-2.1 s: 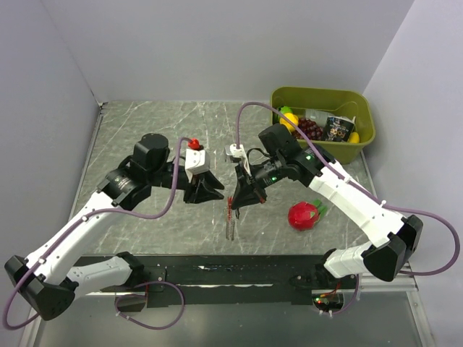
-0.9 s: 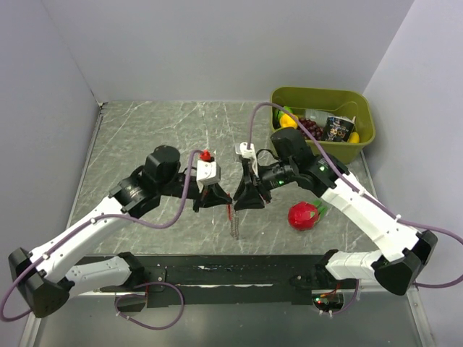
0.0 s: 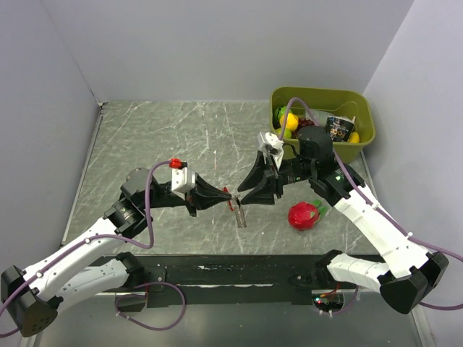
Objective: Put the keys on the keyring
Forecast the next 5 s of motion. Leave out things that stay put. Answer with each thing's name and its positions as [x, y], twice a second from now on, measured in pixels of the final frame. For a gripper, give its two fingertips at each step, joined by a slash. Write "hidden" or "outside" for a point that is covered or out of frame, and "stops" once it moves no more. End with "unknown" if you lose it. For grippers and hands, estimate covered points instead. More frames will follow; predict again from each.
red-handled metal keyring holder: [236, 208] [237, 213] [236, 212] [237, 212] [236, 212] [230, 207] [234, 210] [234, 210] [232, 205] [229, 201] [231, 207]
robot's right gripper: [240, 201]/[238, 189] [239, 196]/[239, 195] [241, 202]/[238, 192] [240, 200]/[239, 197] [240, 201]/[240, 201] [239, 203]/[239, 203] [246, 208]/[243, 190] [240, 204]/[238, 190] [232, 203]/[231, 196] stops

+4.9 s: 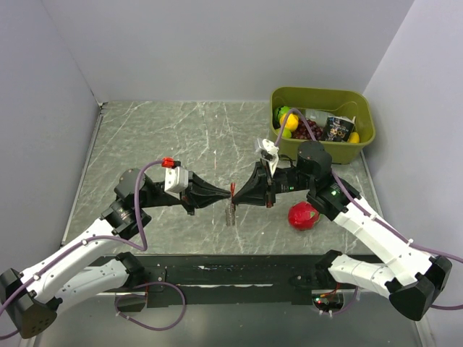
red-handled metal keyring holder: [231, 205] [231, 211] [235, 217] [234, 212] [233, 209] [232, 206] [232, 202] [231, 197] stops
small black-headed key: [234, 206] [236, 205] [238, 209] [238, 211] [238, 209] [238, 204] [236, 198] [234, 193] [235, 191] stops
robot's left gripper: [230, 195]/[230, 195] [226, 187]/[226, 200] [234, 185]/[233, 197] [234, 193]/[233, 201] [236, 194]/[236, 197] [237, 195]/[237, 195] [232, 188]/[232, 188] [227, 184]/[227, 184] stops
robot's right gripper: [232, 199]/[232, 199] [233, 196]/[233, 196] [235, 203]/[235, 203] [235, 203]/[235, 203] [235, 201]/[235, 201] [237, 200]/[237, 200] [241, 201]/[242, 181] [241, 198]/[241, 177] [238, 195]/[237, 181] [237, 189]/[236, 184] [236, 184]/[236, 184]

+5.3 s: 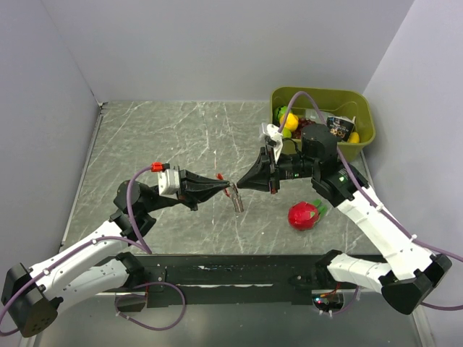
red-handled metal keyring holder: [233, 194] [231, 194] [229, 194] [232, 198] [233, 200] [233, 200] [234, 200] [232, 201] [230, 206] [227, 214] [225, 219]
small black-headed key: [236, 189] [235, 192] [235, 193] [236, 198] [237, 199] [237, 198] [237, 197] [238, 197] [237, 203] [234, 211] [234, 210]
robot's left gripper: [229, 183]/[229, 183] [229, 185]/[229, 185] [230, 186]/[230, 186] [230, 188]/[230, 188] [230, 189]/[230, 189] [230, 189]/[230, 189] [231, 187]/[231, 187] [225, 170]/[228, 191] [226, 178]/[227, 203] [228, 190]/[228, 206] [231, 194]/[231, 202]
robot's right gripper: [237, 184]/[237, 184] [236, 186]/[236, 186] [236, 187]/[236, 187] [242, 196]/[242, 174] [238, 194]/[236, 178] [234, 192]/[232, 179] [232, 189]/[232, 189] [233, 186]/[233, 186] [233, 198]/[233, 198] [231, 202]/[231, 202] [231, 201]/[231, 201]

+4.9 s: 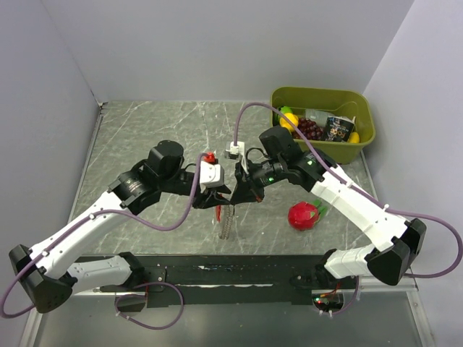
red-handled metal keyring holder: [225, 219] [226, 218] [231, 208] [226, 206] [229, 199] [231, 200] [227, 199] [226, 200] [229, 202] stops
small black-headed key: [234, 210] [234, 210] [233, 205] [231, 200] [233, 196] [234, 193] [232, 197] [232, 199] stops
robot's left gripper: [230, 193]/[230, 202] [230, 199]/[230, 199] [229, 197]/[229, 197] [227, 191]/[227, 191] [228, 186]/[228, 186] stops
robot's right gripper: [230, 202]/[230, 202] [231, 202]/[231, 202] [230, 204]/[232, 194] [232, 192]/[235, 177] [232, 192]/[233, 181] [234, 187]/[234, 187] [232, 189]/[232, 189] [230, 192]/[230, 192] [233, 194]/[236, 184] [242, 194]/[243, 182] [230, 193]/[230, 187]

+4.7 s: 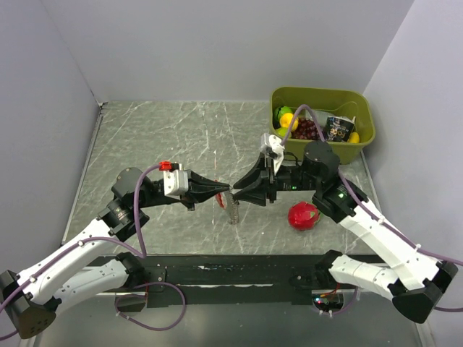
red-handled metal keyring holder: [229, 204] [228, 203] [227, 202] [231, 200] [238, 218] [236, 209] [234, 200] [239, 198] [238, 194] [235, 199] [232, 202]
small black-headed key: [235, 200] [234, 201] [234, 202] [238, 200] [244, 212] [243, 210] [242, 207] [242, 200] stops
robot's left gripper: [229, 186]/[229, 186] [229, 186]/[229, 186] [228, 185]/[228, 187] [227, 171]/[229, 188] [235, 191]/[234, 200] [237, 197]/[237, 202] [237, 199]/[237, 199] [233, 192]/[233, 192] [233, 187]/[233, 187] stops
robot's right gripper: [232, 196]/[233, 186] [229, 188]/[229, 188] [229, 188]/[229, 188] [233, 190]/[233, 190] [240, 203]/[240, 203] [238, 199]/[238, 199] [238, 201]/[239, 197] [244, 195]/[246, 182] [239, 192]/[239, 191] [238, 193]/[238, 190] [246, 202]/[250, 175]

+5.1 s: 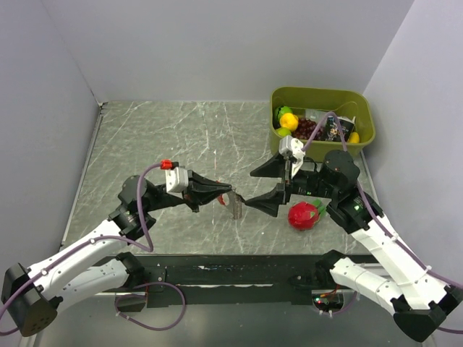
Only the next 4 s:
red-handled metal keyring holder: [231, 202] [239, 186] [248, 173] [250, 190] [248, 194] stops
small black-headed key: [241, 199] [248, 182] [251, 176] [244, 214] stops
robot's left gripper: [231, 187]/[231, 187] [242, 172]/[242, 172] [248, 156]/[248, 156] [246, 200]/[246, 200] [233, 194]/[251, 208] [217, 184]/[236, 192] [184, 158]/[204, 156] [155, 160]/[178, 151] unknown
robot's right gripper: [245, 200]/[250, 173] [241, 199]/[247, 175] [241, 202]/[249, 179] [243, 206]/[250, 183] [242, 207]/[249, 185] [242, 206]/[250, 185] [261, 184]/[281, 174] [279, 175]/[302, 167] unknown

